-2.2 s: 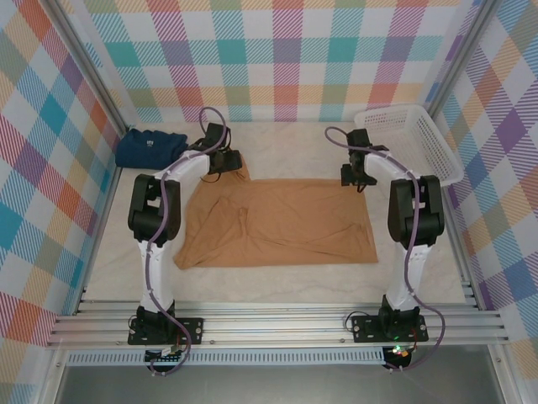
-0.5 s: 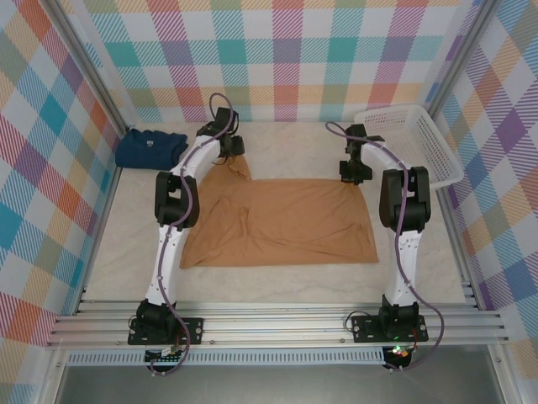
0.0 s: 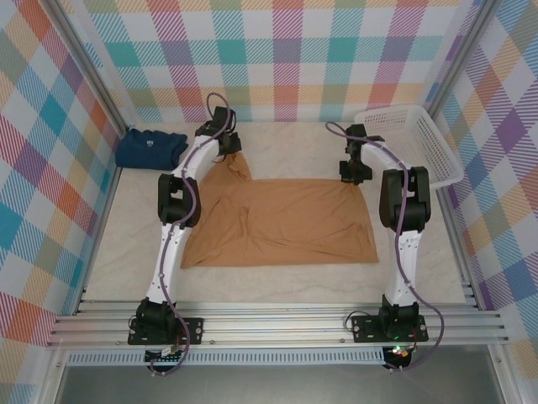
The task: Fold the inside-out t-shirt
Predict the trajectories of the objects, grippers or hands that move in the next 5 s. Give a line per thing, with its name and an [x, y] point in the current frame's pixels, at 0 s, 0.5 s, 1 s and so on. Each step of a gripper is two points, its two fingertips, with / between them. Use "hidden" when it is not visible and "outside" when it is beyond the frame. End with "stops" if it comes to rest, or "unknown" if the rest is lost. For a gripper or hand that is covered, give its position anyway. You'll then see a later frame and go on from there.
brown t-shirt: [273, 220] [273, 220] [273, 219] [276, 226] [275, 232] stops
robot's left gripper: [228, 147]/[231, 147] [226, 147]/[226, 147] [215, 148]/[215, 148] [202, 180]/[202, 180] [197, 211]/[197, 210] [199, 235]/[199, 235] [199, 240]/[200, 240] [202, 243]/[202, 243] [201, 246]/[201, 246] [204, 247]/[204, 247] [206, 237]/[207, 237]
robot's right gripper: [351, 181]/[353, 181] [353, 183]/[354, 183] [356, 180]/[357, 180] [360, 194]/[361, 194] [351, 198]/[353, 198] [354, 221]/[360, 222] [344, 212]/[354, 214] [347, 232]/[354, 233] [322, 217]/[331, 218] [242, 246]/[252, 243] [221, 255]/[232, 245]

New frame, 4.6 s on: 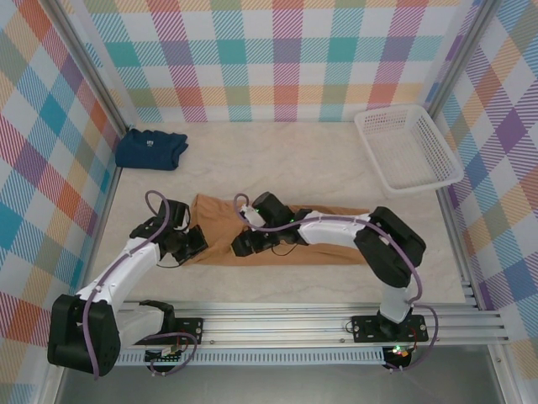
robot's left gripper: [204, 247]/[204, 247] [207, 236]/[207, 236] [207, 236]/[207, 236] [205, 238]/[205, 238] [205, 248]/[206, 248] [205, 252]/[205, 252] [204, 252]/[204, 252] [205, 253]/[206, 253] [189, 244]/[201, 236] [174, 230]/[197, 215] [186, 228]/[211, 218]
robot's right gripper: [234, 250]/[244, 246] [219, 255]/[231, 243] [223, 238]/[232, 231] [232, 233]/[236, 230] [242, 243]/[243, 242] [230, 252]/[237, 245] [233, 247]/[234, 247] [242, 251]/[243, 250] [226, 244]/[231, 239] [225, 246]/[229, 244] [232, 231]/[237, 228]

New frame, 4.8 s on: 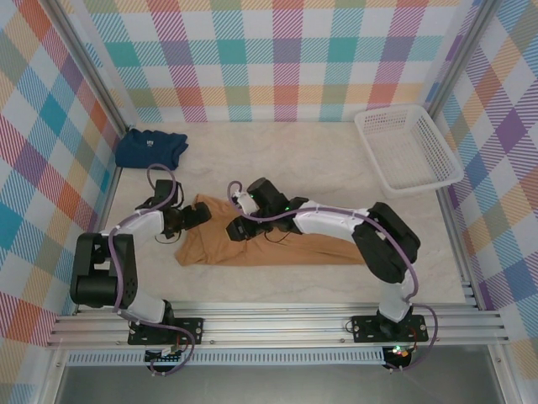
brown t-shirt: [275, 233] [275, 233] [276, 234] [274, 233] [264, 230] [254, 228] [256, 229] [261, 230] [266, 232] stops
robot's left gripper: [181, 227]/[206, 216] [195, 229]/[220, 224] [203, 228]/[215, 226] [210, 225]/[211, 224] [168, 201]/[169, 200] [251, 205]/[251, 205] [268, 214]/[268, 214] [283, 224]/[300, 226] [246, 214]/[267, 211] [257, 243]/[275, 241] [279, 244]/[282, 244]
robot's right gripper: [228, 234]/[234, 231] [240, 233]/[246, 231] [243, 232]/[249, 230] [252, 228]/[257, 226] [295, 211]/[303, 210] [308, 218]/[316, 217] [312, 222]/[320, 222] [320, 234]/[328, 235] [302, 224]/[314, 224] [290, 212]/[300, 213] [295, 206]/[295, 206]

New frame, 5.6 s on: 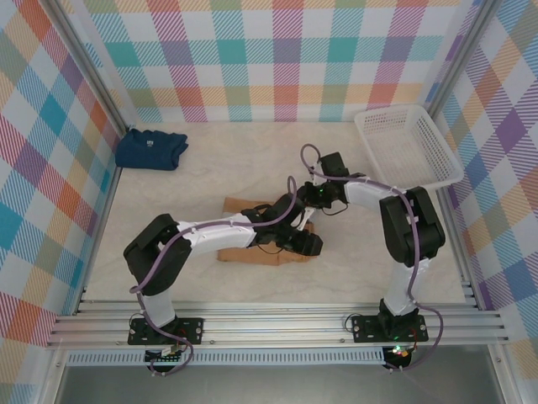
brown t-shirt: [269, 230] [267, 231] [268, 231] [269, 235] [271, 239] [273, 242] [274, 241] [274, 240] [275, 240] [274, 237] [274, 234]
robot's left gripper: [310, 248]/[320, 250] [248, 208]/[263, 206] [234, 233]/[250, 229] [258, 257]/[275, 257] [247, 193]/[262, 191] [256, 201]/[259, 201] [264, 190]/[264, 190] [260, 177]/[270, 174] [263, 185]/[275, 184] [268, 189]/[269, 189] [260, 178]/[265, 178]
robot's right gripper: [297, 200]/[302, 201] [304, 222]/[316, 225] [304, 245]/[307, 245] [314, 207]/[322, 207] [310, 213]/[323, 214] [312, 213]/[314, 213] [322, 210]/[323, 210] [326, 214]/[329, 215] [324, 215]/[326, 215] [322, 207]/[322, 207] [319, 201]/[321, 202]

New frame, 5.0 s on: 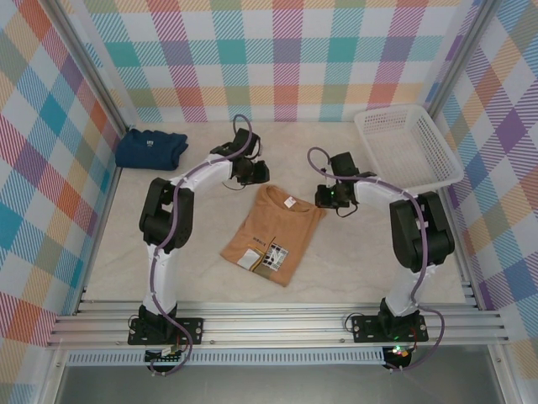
brown t-shirt: [274, 234] [274, 234] [274, 234] [276, 234] [276, 234] [275, 234] [274, 233] [274, 208] [275, 182] [276, 206] [280, 203]
robot's left gripper: [260, 178]/[265, 178] [238, 197]/[254, 195] [235, 238]/[250, 235] [232, 230]/[249, 224] [243, 198]/[260, 195] [250, 199]/[260, 197] [257, 199]/[258, 199] [252, 186]/[252, 186] [244, 117]/[245, 117] [248, 196]/[249, 196] [252, 188]/[253, 188]
robot's right gripper: [319, 201]/[321, 202] [314, 208]/[327, 211] [302, 210]/[315, 215] [303, 195]/[319, 198] [297, 197]/[314, 199] [290, 203]/[300, 204] [288, 203]/[293, 204] [292, 188]/[293, 188] [293, 124]/[294, 124] [294, 199]/[295, 199] [298, 191]/[299, 191]

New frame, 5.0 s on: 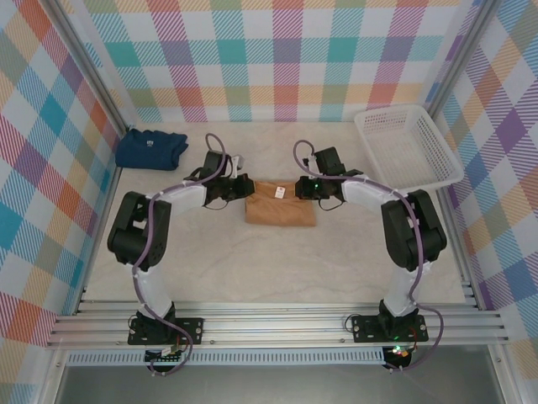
brown t-shirt: [280, 203] [277, 199] [277, 199] [276, 199] [273, 197] [244, 181] [191, 151] [165, 133] [171, 134] [166, 141] [156, 146]
robot's left gripper: [252, 188]/[253, 188] [243, 187]/[253, 185] [236, 198]/[254, 192] [248, 197]/[262, 192] [259, 196]/[262, 195] [232, 175]/[233, 175] [177, 124]/[179, 124] [154, 118]/[155, 119] [162, 118]/[164, 118] [153, 124]/[155, 124] [131, 132]/[134, 133]
robot's right gripper: [297, 191]/[299, 191] [297, 189]/[305, 189] [297, 186]/[306, 186] [296, 197]/[301, 197] [296, 197]/[300, 197] [299, 179]/[309, 179] [300, 193]/[310, 192] [297, 195]/[306, 195] stops

